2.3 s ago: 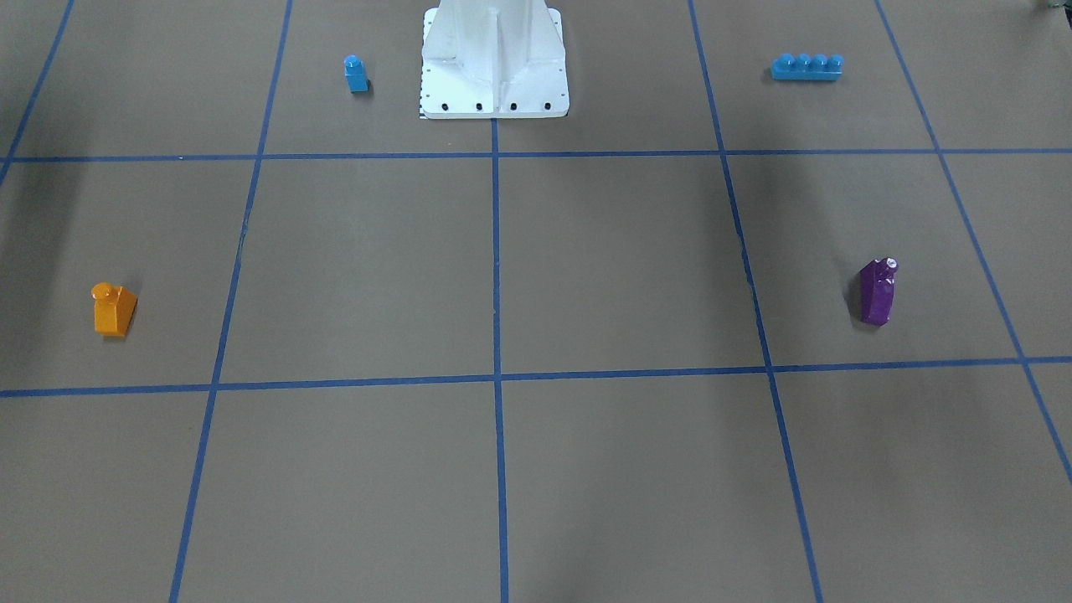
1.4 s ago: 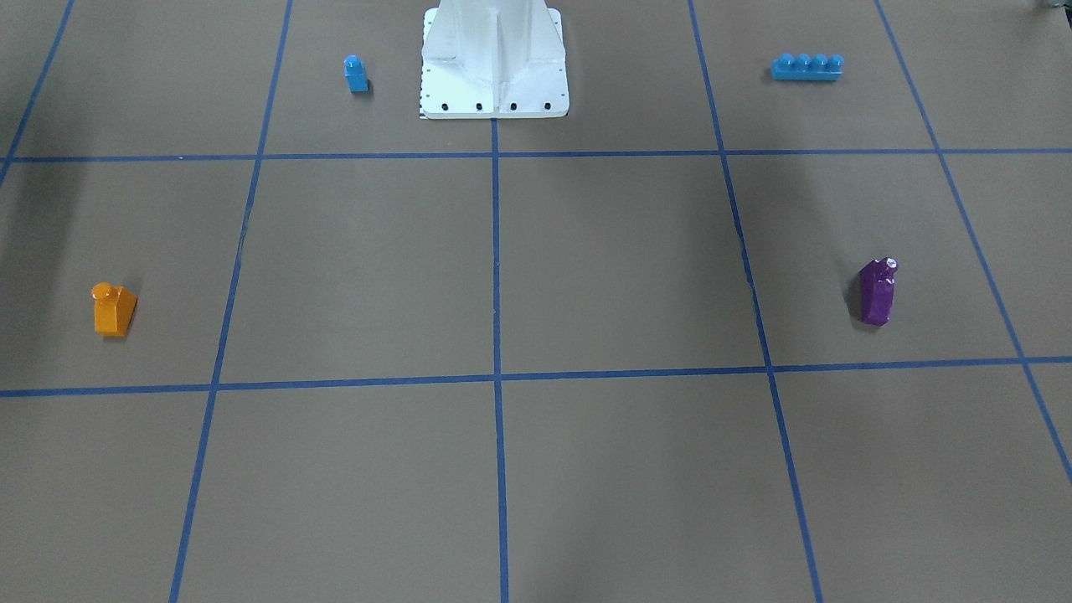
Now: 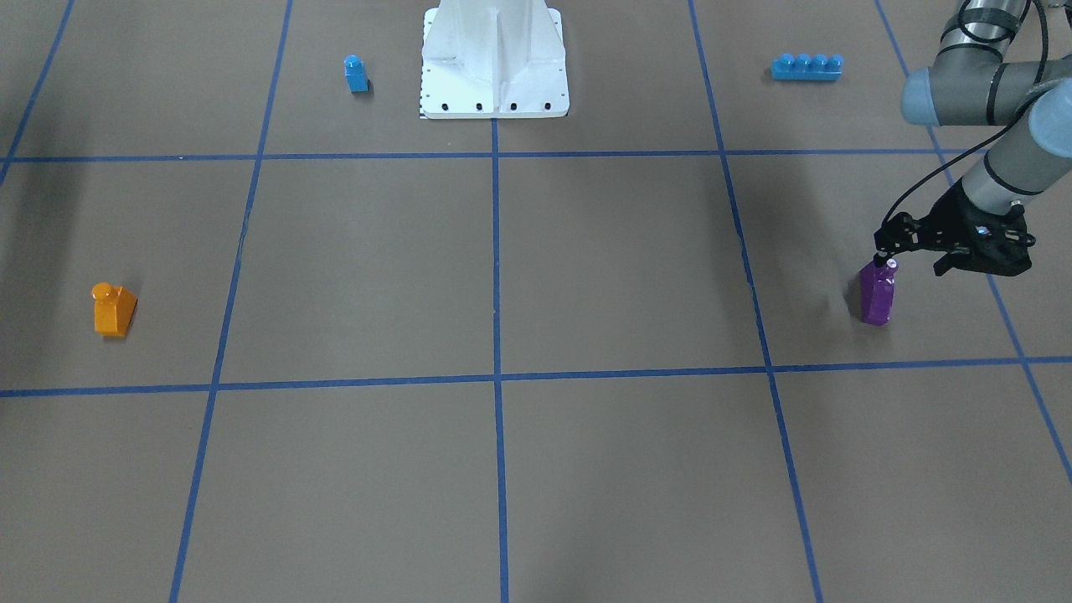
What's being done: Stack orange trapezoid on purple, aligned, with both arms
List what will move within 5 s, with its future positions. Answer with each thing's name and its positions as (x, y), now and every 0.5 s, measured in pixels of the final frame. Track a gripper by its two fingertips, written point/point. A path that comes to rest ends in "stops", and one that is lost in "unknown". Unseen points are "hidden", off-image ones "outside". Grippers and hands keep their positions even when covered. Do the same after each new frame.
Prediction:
purple trapezoid block: (878, 291) (878, 291) (873, 291) (810, 290) (731, 296) (631, 310) (531, 324) (493, 325) stops
robot's left gripper: (937, 272)/(881, 263) (910, 279)/(856, 270) (885, 279)/(864, 275) (855, 268)/(834, 263) (708, 280)/(687, 271) (578, 290)/(558, 279) (525, 311)/(506, 300) (516, 314)/(498, 303) (508, 313)/(489, 300) (521, 330)/(475, 301) (570, 331)/(510, 298)

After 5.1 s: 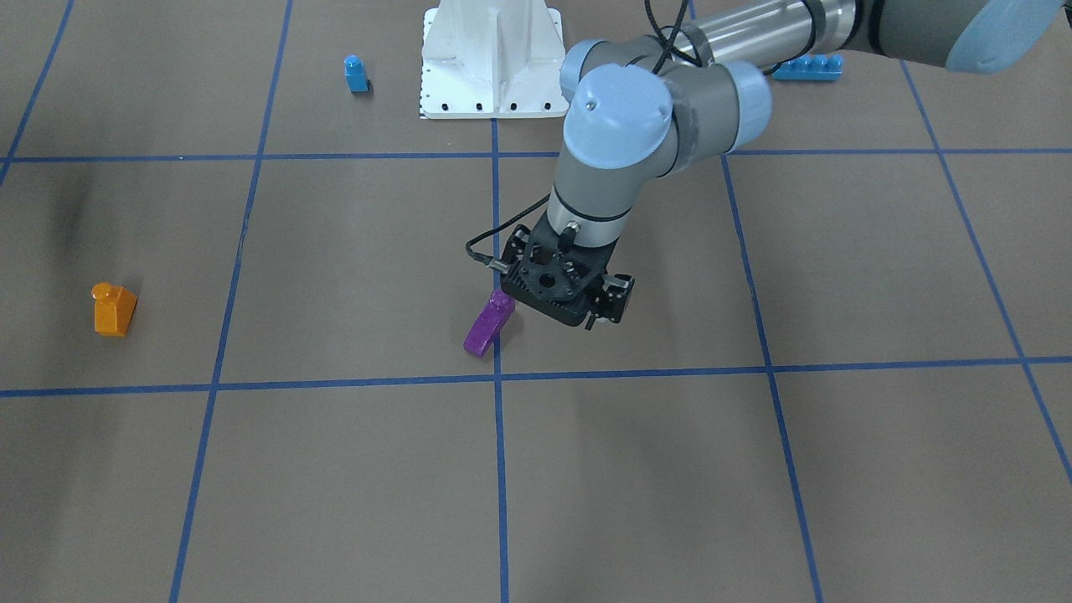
orange trapezoid block: (114, 310) (114, 310) (114, 310) (114, 310) (114, 309) (116, 305) (169, 300) (270, 295) (369, 290) (418, 293) (466, 295)
robot's left gripper: (585, 323)/(523, 291) (716, 277)/(647, 248) (746, 267)/(676, 239) (748, 267)/(678, 239) (748, 267)/(679, 239) (749, 267)/(679, 238) (796, 265)/(724, 237) (928, 284)/(849, 257) (1061, 297)/(978, 274) outside/(1042, 279) outside/(1047, 280)
robot's right gripper: outside (105, 277)/(44, 276) (135, 288)/(74, 287) (143, 307)/(83, 305) (146, 309)/(90, 307) (134, 306)/(112, 305) (130, 294)/(108, 293) (211, 299)/(188, 297) (390, 285)/(367, 278) (492, 286)/(473, 273) (502, 297)/(484, 283)

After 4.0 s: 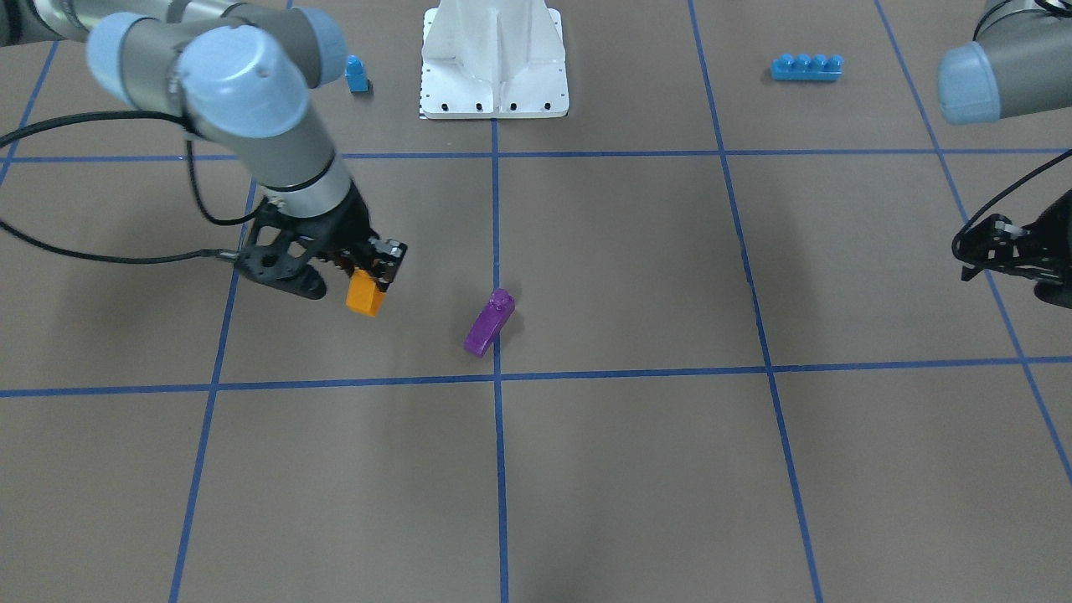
orange trapezoid block: (367, 290) (416, 293) (464, 295) (488, 298) (489, 301) (490, 303) (491, 304) stops
robot's left gripper: (1057, 297)/(974, 274) outside/(1041, 279) outside/(1047, 280) outside/(1047, 281) outside/(1047, 282) outside/(1047, 282) outside/(1047, 282) outside/(1046, 283) outside/(1046, 283) outside/(1045, 284) outside
robot's right gripper: (383, 286)/(361, 280) (490, 285)/(471, 273) (502, 297)/(484, 283) (505, 301)/(488, 288) (503, 304)/(486, 290) (504, 302)/(487, 289) (507, 304)/(489, 291) (504, 310)/(487, 297) (506, 311)/(488, 298) (523, 313)/(478, 280) (454, 280)/(390, 241)

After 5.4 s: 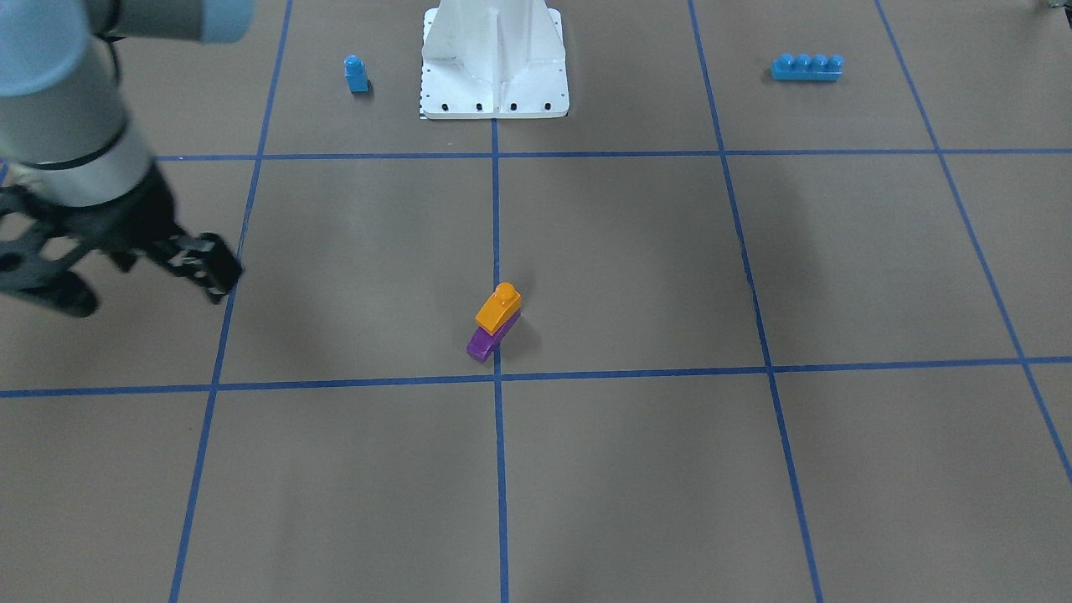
robot's right gripper: (237, 294)/(155, 266) outside outside outside outside outside outside outside stops

